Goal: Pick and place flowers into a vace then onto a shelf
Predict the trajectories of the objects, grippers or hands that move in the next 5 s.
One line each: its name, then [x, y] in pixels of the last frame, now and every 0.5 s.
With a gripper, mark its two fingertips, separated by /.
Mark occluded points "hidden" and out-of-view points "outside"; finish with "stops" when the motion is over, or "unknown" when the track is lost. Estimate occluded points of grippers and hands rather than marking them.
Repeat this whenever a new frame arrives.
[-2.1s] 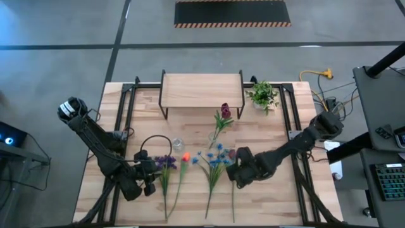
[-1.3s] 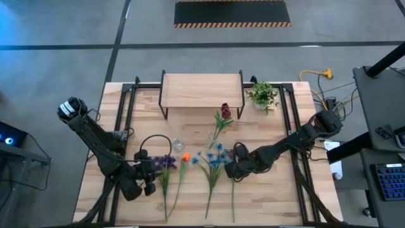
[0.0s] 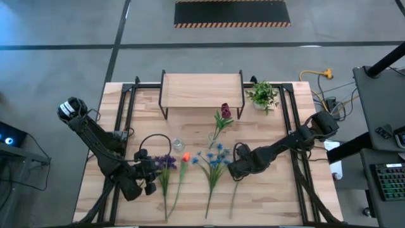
dark red tulip: [239, 179] [245, 176] [241, 168] [236, 156] [225, 154] [210, 154] [202, 147] [200, 135] [198, 126] stops
robot's right gripper: [241, 164]/[243, 163] [239, 162]/[239, 162] [235, 153]/[235, 153] [230, 142]/[230, 142] [215, 141]/[215, 141] [198, 145]/[198, 145] [193, 135]/[193, 135] [192, 123]/[192, 123] [191, 118]/[191, 118] stops

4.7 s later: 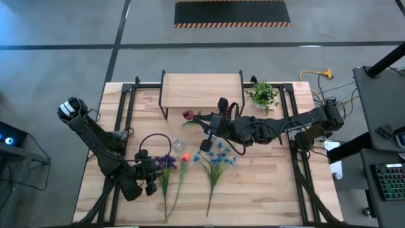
robot's left gripper: [163, 169]/[164, 172] [163, 169]/[164, 172] [163, 169]/[164, 172] [163, 169]/[164, 172] [164, 169]/[165, 172] [164, 169]/[165, 172] [166, 177]/[167, 180] [177, 183]/[179, 185] [180, 185]/[182, 186] [177, 187]/[179, 188] [177, 184]/[183, 187]
robot's right gripper: [192, 116]/[192, 116] [193, 117]/[193, 117] [195, 118]/[195, 118] [197, 119]/[197, 119] [197, 122]/[199, 117] [197, 132]/[200, 124] [213, 156]/[215, 148] [248, 153]/[250, 147] [260, 156]/[262, 150] stops

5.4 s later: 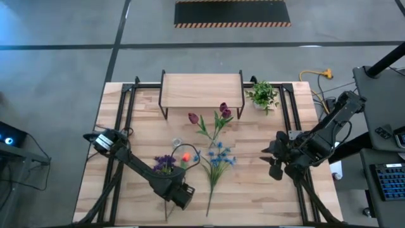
orange tulip: [180, 179] [180, 179] [180, 178] [187, 175] [198, 172] [209, 168] [211, 138] [213, 124] [214, 118] [215, 113] [218, 115]
robot's left gripper: [175, 183]/[182, 186] [178, 184]/[181, 186] [181, 186]/[181, 186] [180, 187]/[180, 187] [186, 188]/[186, 188] [213, 173]/[213, 173] [211, 141]/[211, 141] [215, 127]/[215, 127] [216, 120]/[216, 120] [217, 114]/[217, 114] [220, 119]/[221, 119]

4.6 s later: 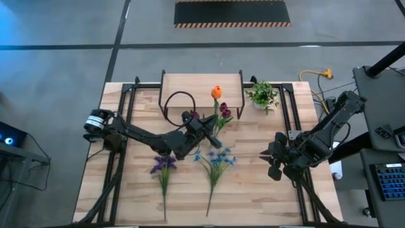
orange tulip: [215, 111] [218, 116] [218, 117] [219, 118] [218, 122] [216, 126] stops
robot's left gripper: [217, 114]/[217, 114] [222, 120]/[222, 120] [221, 121]/[221, 121] [221, 122]/[221, 122] [219, 123]/[223, 126] [216, 130]/[222, 135] [210, 153]/[215, 160] [196, 189]/[197, 197] [172, 196]/[173, 203] [155, 188]/[159, 194] [154, 190]/[160, 193]
robot's right gripper: [260, 157]/[261, 154] [260, 157]/[260, 154] [260, 157]/[261, 155] [260, 157]/[261, 155] [260, 157]/[260, 155] [260, 157]/[260, 155] [259, 158]/[260, 155] [257, 160]/[257, 158] [252, 156]/[253, 154] [239, 159]/[241, 155] [238, 160]/[240, 156]

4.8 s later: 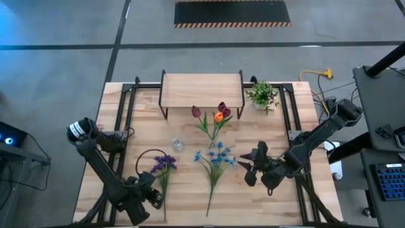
purple flower bunch: [164, 176] [164, 176] [164, 176] [164, 175] [166, 174] [171, 171] [172, 158] [167, 136] [164, 127] [165, 121] [165, 115]
robot's left gripper: [152, 189]/[158, 193] [157, 184]/[163, 187] [159, 183]/[165, 185] [160, 182]/[165, 184] [163, 183]/[163, 183] [166, 185]/[166, 185] [172, 167]/[172, 168] [165, 141]/[166, 141] [165, 136]/[166, 137] [167, 132]/[167, 132] [168, 122]/[168, 123]
robot's right gripper: [238, 161]/[240, 157] [240, 159]/[242, 154] [242, 158]/[243, 153] [242, 158]/[243, 154] [242, 157]/[243, 154] [242, 156]/[243, 153] stops

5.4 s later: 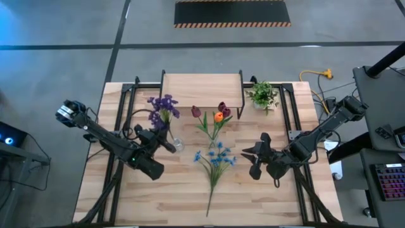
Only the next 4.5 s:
purple flower bunch: [164, 113] [168, 117] [170, 118] [176, 119] [175, 122] stops
robot's left gripper: [168, 122]/[168, 122] [171, 124]/[172, 124] [172, 125]/[174, 126] [172, 126]/[177, 129] [176, 135]/[181, 139] [180, 159]/[183, 165] [194, 185]/[196, 191] [209, 187]/[212, 192] [209, 183]/[214, 187] [208, 182]/[213, 186]
robot's right gripper: [241, 153]/[242, 151] [241, 153]/[242, 151] [241, 153]/[242, 151] [241, 153]/[242, 151] [241, 153]/[242, 151] [242, 156]/[243, 153] [244, 159]/[245, 157] [250, 164]/[250, 162] [254, 169]/[255, 167] [255, 169]/[255, 167]

